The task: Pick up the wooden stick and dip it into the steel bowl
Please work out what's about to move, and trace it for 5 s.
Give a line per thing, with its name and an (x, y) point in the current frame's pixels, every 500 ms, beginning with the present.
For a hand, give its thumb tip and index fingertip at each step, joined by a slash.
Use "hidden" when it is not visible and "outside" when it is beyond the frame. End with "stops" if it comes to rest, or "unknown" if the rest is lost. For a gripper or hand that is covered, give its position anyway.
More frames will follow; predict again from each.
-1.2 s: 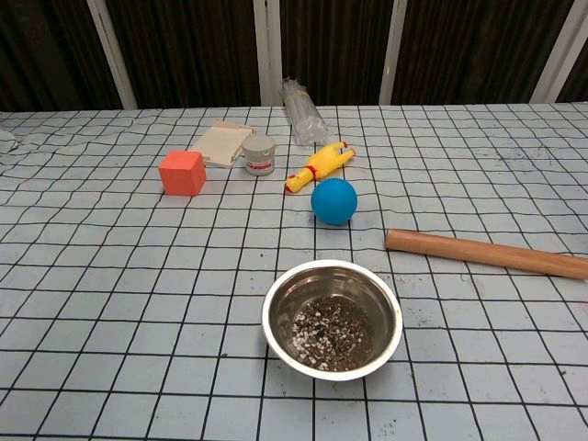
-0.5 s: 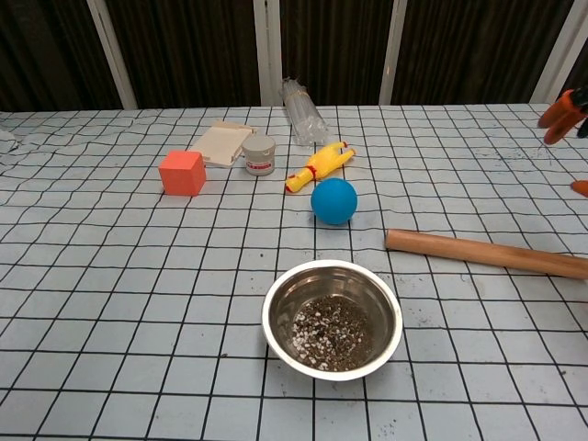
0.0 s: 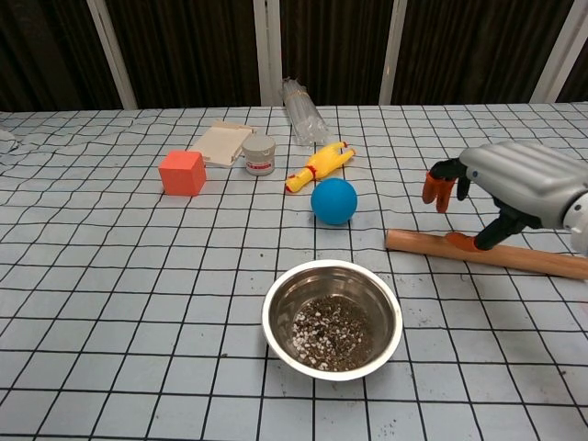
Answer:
wooden stick: (490, 255) (490, 255) (490, 255) (490, 255) (490, 255) (489, 253) (486, 248) (481, 243) (472, 231) (457, 204) (446, 168)
robot hand: (447, 236)/(427, 201) (426, 250)/(407, 210) (416, 252)/(403, 219) (415, 257)/(405, 229) (412, 259)/(404, 233) (409, 255)/(405, 233) (409, 248)/(404, 226) (408, 241)/(403, 218) (406, 222)/(401, 197) (406, 177)/(406, 146) (411, 119)/(420, 83)

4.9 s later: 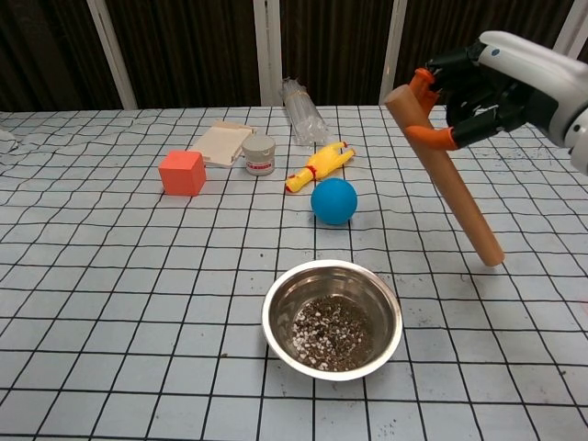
wooden stick: (445, 175) (446, 135) (428, 108) (393, 130) (359, 173) (338, 200) (331, 223) (327, 224) (322, 219) (337, 184) (436, 119)
robot hand: (406, 131)/(413, 95) (431, 63)/(443, 35) (437, 17)/(448, 0) (404, 44)/(417, 17) (355, 112)/(373, 58) (328, 152)/(345, 93) (315, 180)/(330, 121) (309, 182)/(324, 122) (303, 178)/(319, 117) (320, 143)/(338, 80) (418, 80)/(435, 19)

